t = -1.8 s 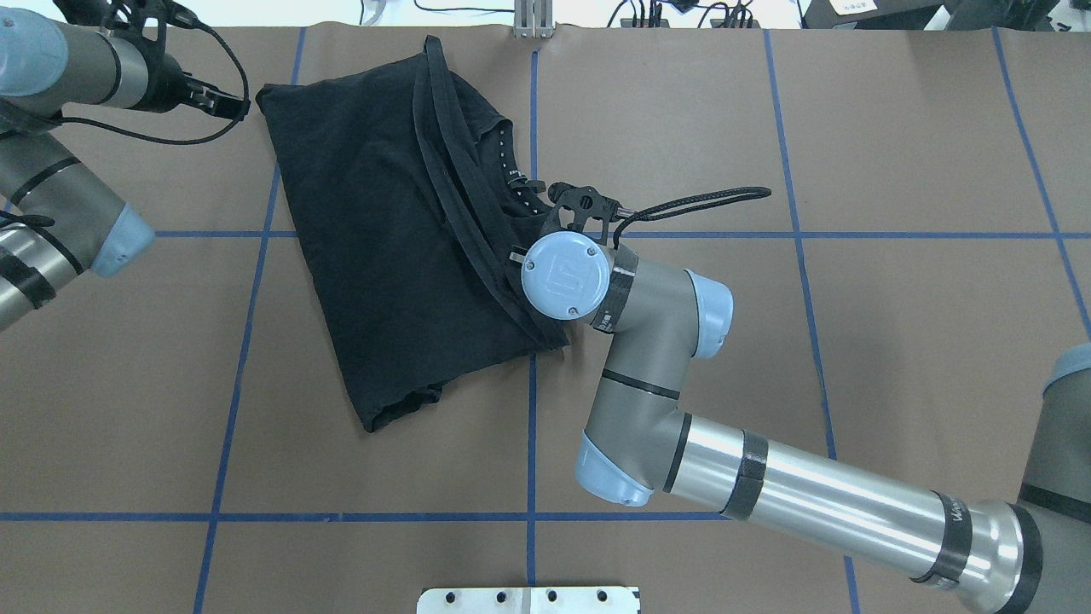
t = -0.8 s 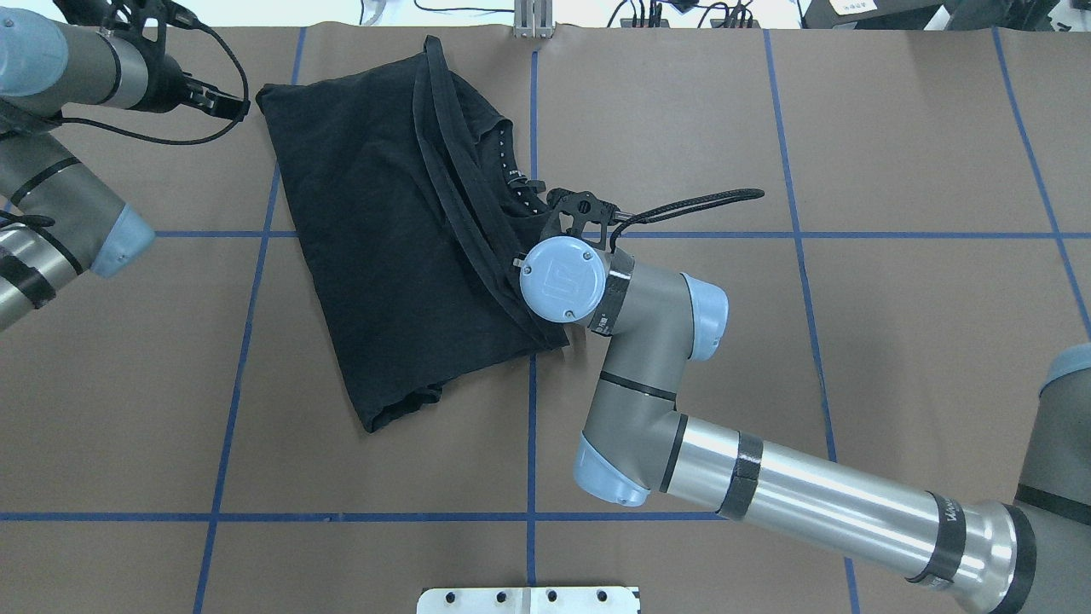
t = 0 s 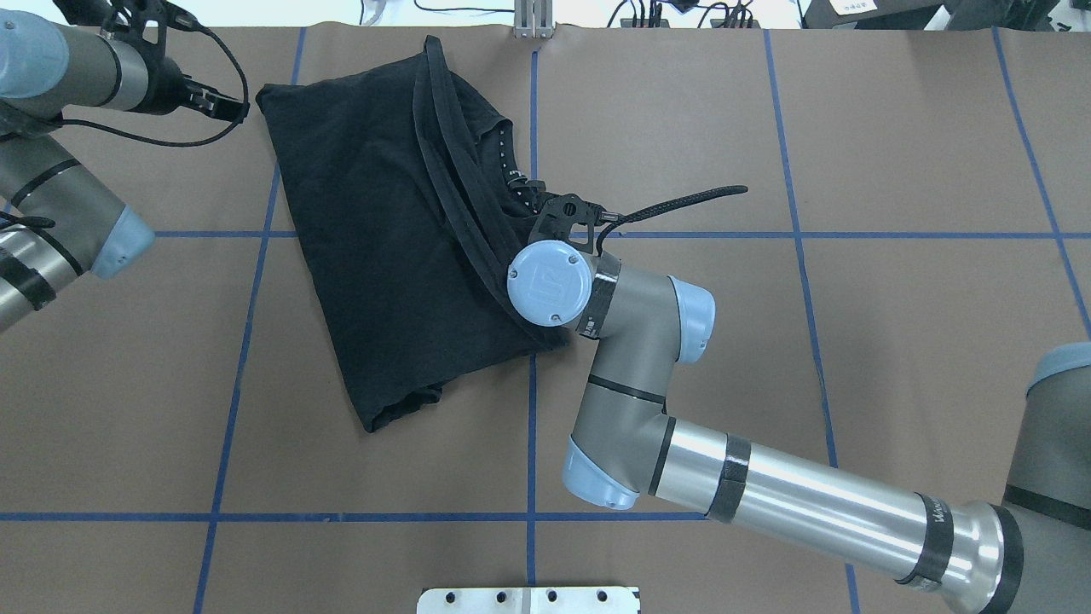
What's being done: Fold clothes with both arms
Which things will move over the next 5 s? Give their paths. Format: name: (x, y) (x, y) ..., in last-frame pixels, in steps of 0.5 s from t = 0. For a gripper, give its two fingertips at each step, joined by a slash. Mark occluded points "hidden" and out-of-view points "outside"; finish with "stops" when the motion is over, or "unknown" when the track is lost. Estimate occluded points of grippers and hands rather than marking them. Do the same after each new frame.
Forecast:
black T-shirt: (413, 232) (439, 261) (465, 290) (477, 309) (477, 309) (477, 309) (477, 309) (477, 309) (477, 309) (482, 310) (492, 313)
robot's right gripper: (555, 278)/(555, 278) (573, 289)/(574, 289) (585, 380)/(586, 380) (578, 407)/(583, 407) (564, 357)/(613, 363) (493, 296)/(557, 303) (473, 319)/(532, 316) (487, 360)/(544, 352) (510, 369)/(564, 358) (556, 361)/(611, 345) (653, 367)/(713, 349)

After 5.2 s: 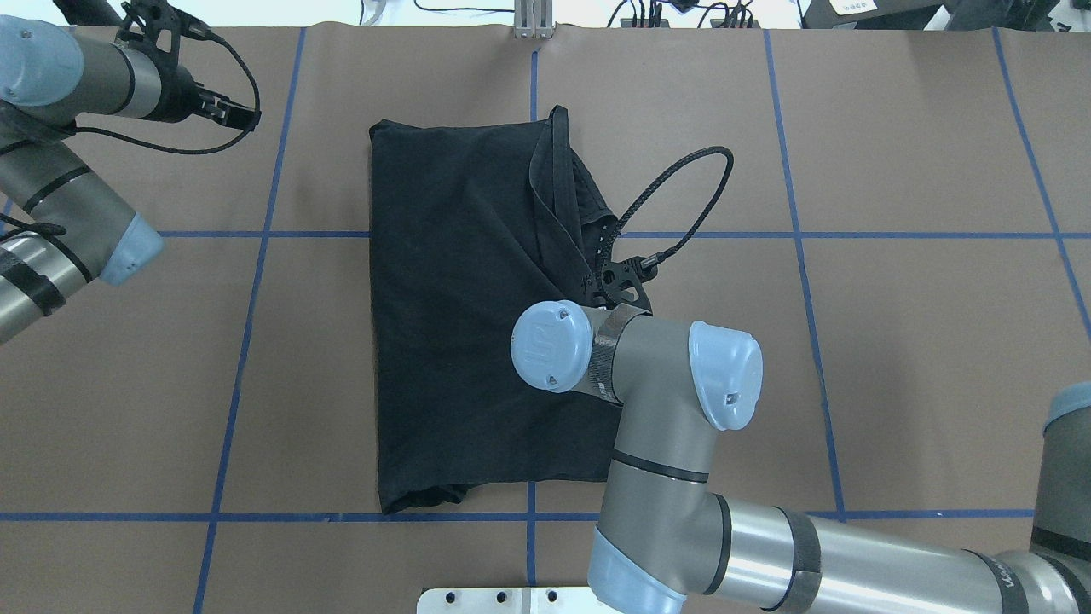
robot's left gripper: (203, 92)/(257, 117) (203, 93)/(256, 118) (202, 95)/(255, 121) (196, 100)/(250, 124) (193, 103)/(247, 126) (193, 103)/(246, 126) (193, 102)/(247, 125) (194, 102)/(248, 125) (195, 102)/(248, 125) (201, 99)/(254, 121) (235, 117)/(287, 134)
robot's right gripper: (655, 366)/(716, 348) (582, 306)/(648, 294) (508, 211)/(571, 209) (503, 180)/(555, 181) (515, 188)/(548, 188) (528, 194)/(541, 194) (538, 193)/(538, 193) (588, 213)/(588, 213) (612, 199)/(612, 199) (593, 167)/(626, 167) (603, 176)/(665, 177)

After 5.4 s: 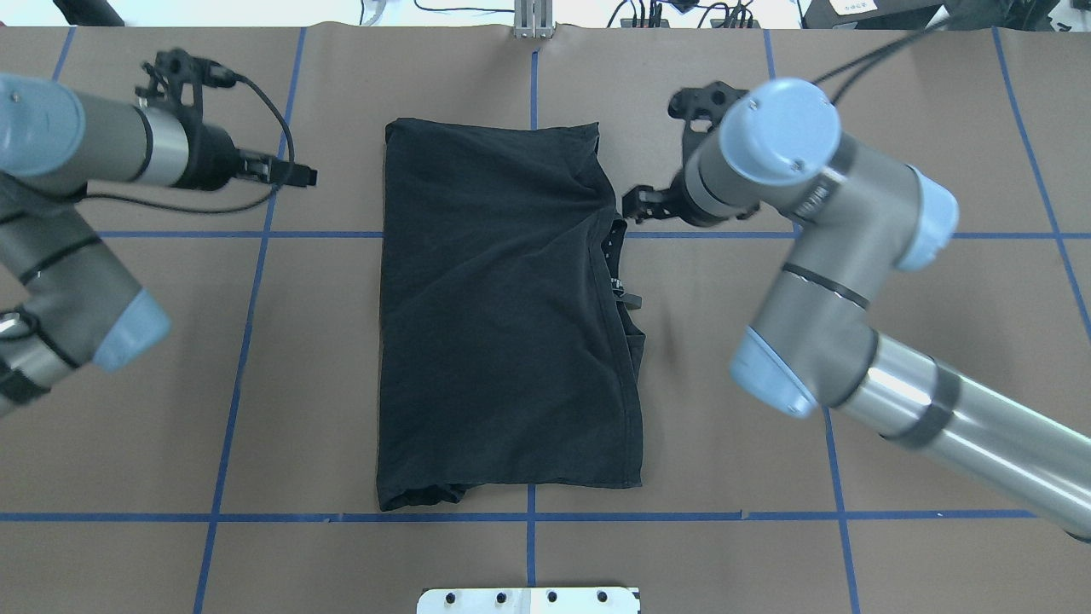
robot's left gripper: (270, 187)/(324, 198) (322, 330)/(378, 332) (343, 436)/(404, 434) (358, 475)/(402, 473) (363, 496)/(408, 494) (369, 503)/(411, 502) (383, 503)/(422, 502) (402, 494)/(405, 494) (389, 476)/(390, 476) stops
robot's right gripper: (648, 230)/(714, 230) (676, 301)/(745, 302) (694, 339)/(765, 340) (693, 342)/(764, 343) (692, 343)/(763, 343) (691, 344)/(762, 344) (690, 345)/(761, 345) (688, 344)/(759, 344) (682, 354)/(752, 356) (631, 390)/(699, 403) (592, 381)/(656, 392)

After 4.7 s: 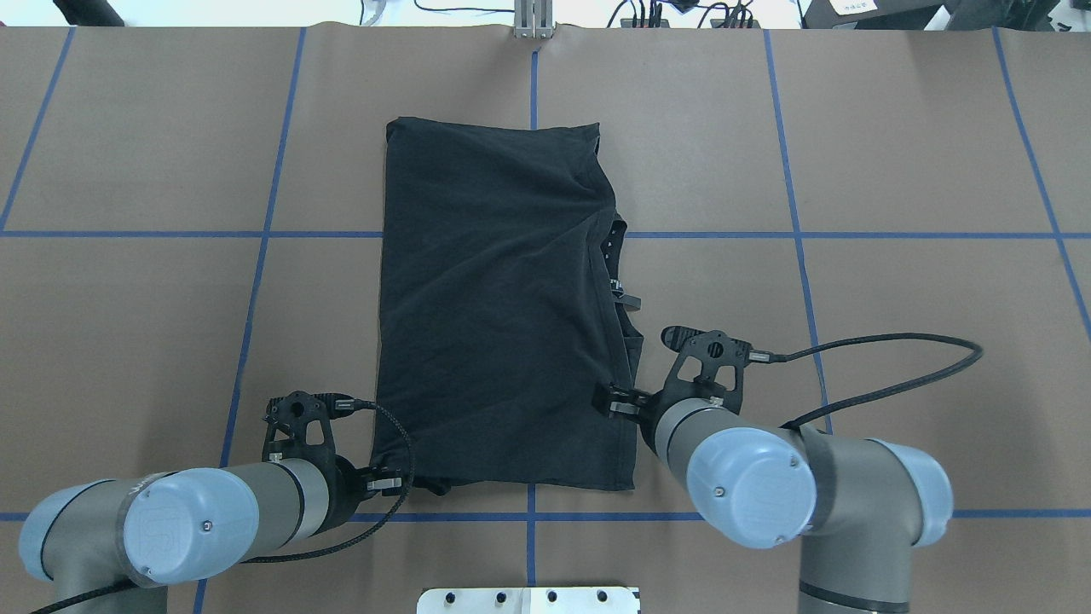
robot's right gripper: (614, 390)/(681, 405) (591, 375)/(652, 386) (599, 361)/(650, 368) (605, 354)/(646, 360) (606, 353)/(644, 358) (604, 352)/(637, 356) (609, 353)/(628, 355) (608, 354)/(628, 357) (606, 357)/(626, 359) (605, 364)/(624, 366) (605, 369)/(625, 371)

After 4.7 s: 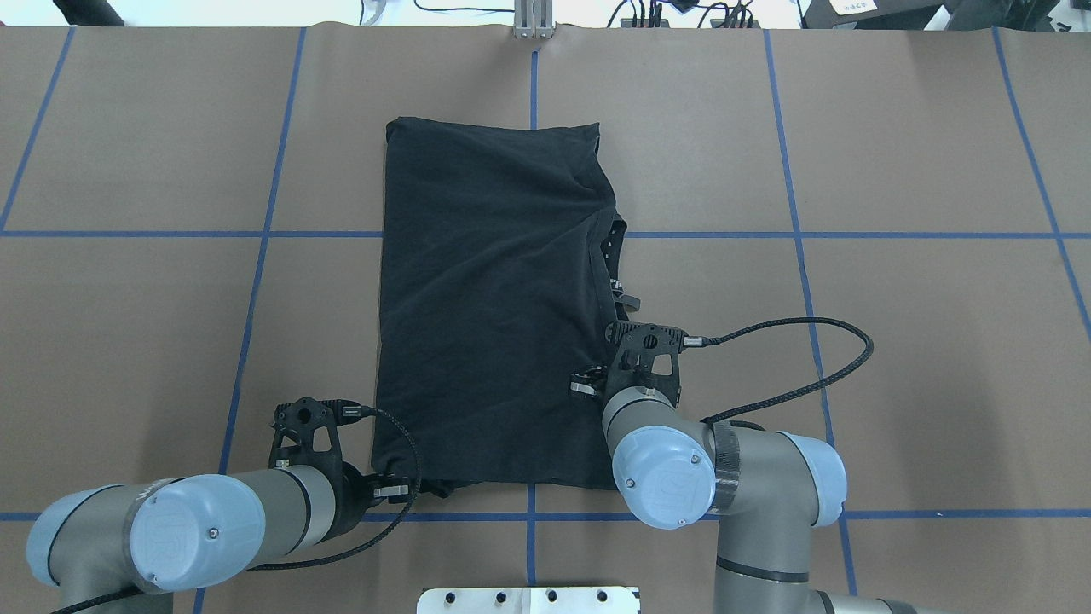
black T-shirt: (503, 310) (503, 310) (503, 310) (503, 310) (503, 310) (512, 332) (512, 362) (514, 334) (514, 296) (513, 276) (513, 264)
robot's left gripper: (393, 481)/(395, 481) (394, 481)/(396, 481) (394, 482)/(397, 482) (394, 481)/(396, 481) (399, 481)/(401, 480) (401, 485)/(403, 485) (379, 499)/(381, 499) (376, 416)/(379, 416) (390, 324)/(392, 324) (388, 224)/(390, 224) (398, 177)/(400, 177)
robot's right gripper: (604, 367)/(624, 369) (609, 369)/(629, 371) (615, 371)/(638, 373) (619, 375)/(632, 375) (626, 372)/(628, 372) (640, 390)/(642, 390) (650, 419)/(652, 419) (642, 385)/(644, 385) (630, 323)/(632, 323) (626, 277)/(628, 277) (619, 250)/(621, 250)

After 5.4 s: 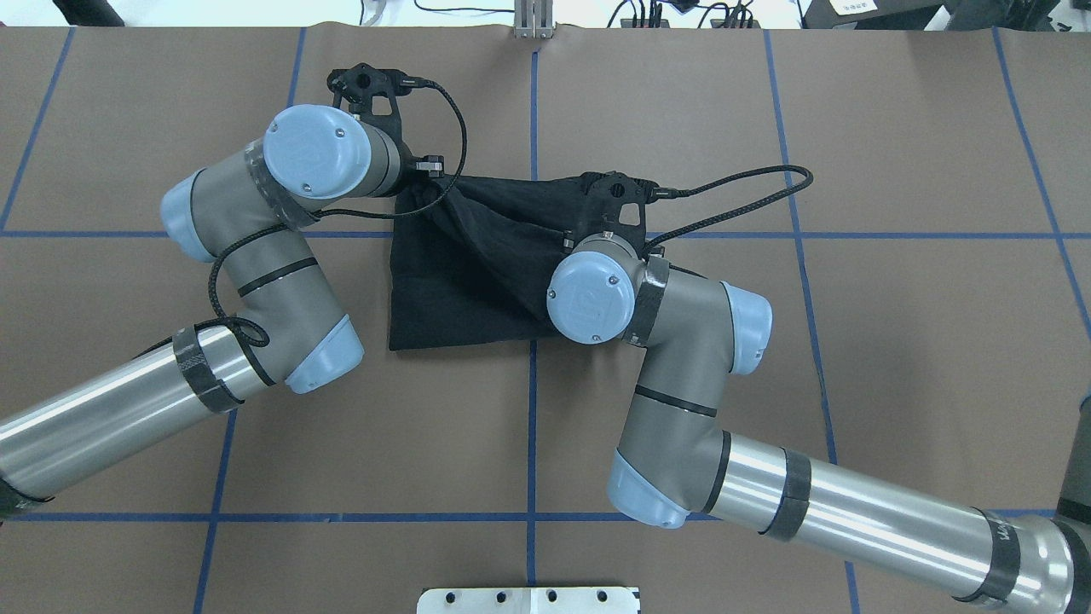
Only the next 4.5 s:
robot's left gripper: (409, 170)/(411, 170) (389, 148)/(412, 150) (275, 112)/(336, 131) (254, 112)/(315, 133) (253, 112)/(314, 134) (254, 113)/(315, 134) (254, 115)/(315, 134) (244, 119)/(306, 138) stops
robot's right gripper: (617, 237)/(619, 237) (597, 211)/(625, 216) (538, 214)/(605, 223) (507, 285)/(568, 271) (497, 293)/(545, 269) (531, 281)/(558, 260) (570, 196)/(588, 181) (589, 128)/(606, 116) (558, 129)/(599, 103) (550, 183)/(596, 157)

